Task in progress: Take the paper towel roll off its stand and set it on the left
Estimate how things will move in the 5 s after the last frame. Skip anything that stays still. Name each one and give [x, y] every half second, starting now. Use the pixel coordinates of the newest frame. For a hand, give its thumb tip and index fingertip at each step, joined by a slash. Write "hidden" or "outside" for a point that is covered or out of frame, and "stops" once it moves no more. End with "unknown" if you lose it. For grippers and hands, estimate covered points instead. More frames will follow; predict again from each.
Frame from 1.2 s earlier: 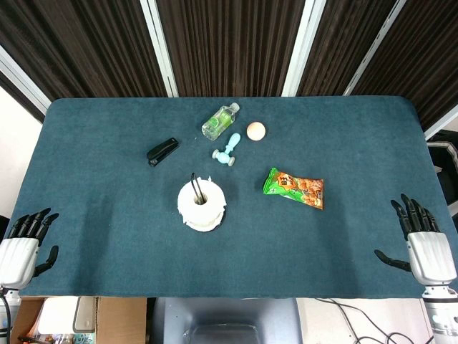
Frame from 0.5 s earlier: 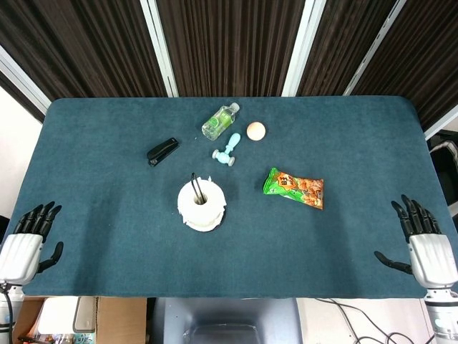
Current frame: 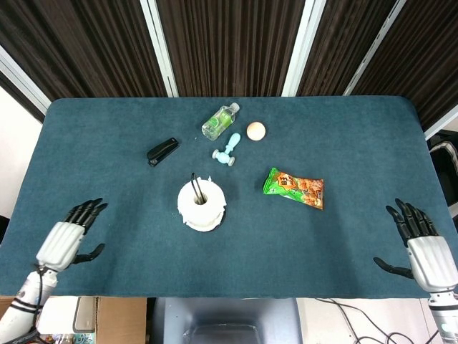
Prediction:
white paper towel roll: [202, 205] [202, 205] [202, 205] [206, 204] [214, 204] [221, 205] [221, 206] [200, 189] [147, 167] [109, 173] [90, 197]
black wire stand: [203, 203] [203, 203] [203, 203] [207, 202] [214, 201] [221, 202] [223, 205] [213, 202] [204, 198] stops
left robot hand: [104, 244]/[107, 204] [146, 237]/[149, 196] [174, 231]/[178, 191] [192, 228]/[195, 189] [207, 226]/[208, 187] [219, 224]/[218, 187] [218, 219]/[220, 192] [196, 209]/[198, 186] [144, 195]/[144, 173] [108, 197]/[106, 177] [93, 211]/[89, 196]
right robot hand: [374, 259]/[386, 206] [376, 259]/[390, 207] [376, 261]/[391, 208] [377, 261]/[393, 209] [380, 260]/[399, 207] [383, 258]/[405, 205] [385, 257]/[408, 204] [383, 257]/[405, 205] [380, 258]/[401, 205] [378, 257]/[397, 205] [376, 257]/[394, 205]

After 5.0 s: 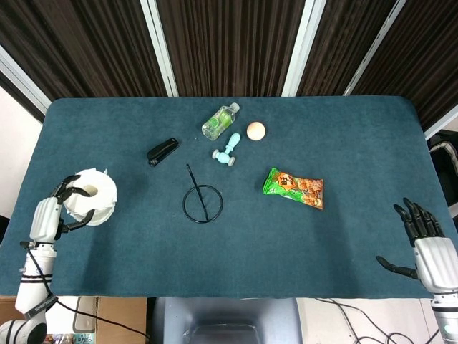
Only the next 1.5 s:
white paper towel roll: [90, 197] [91, 208] [87, 209] [87, 209]
left robot hand: [93, 211]/[89, 196] [94, 218]/[77, 181] [68, 223]/[55, 184] [54, 230]/[49, 194]

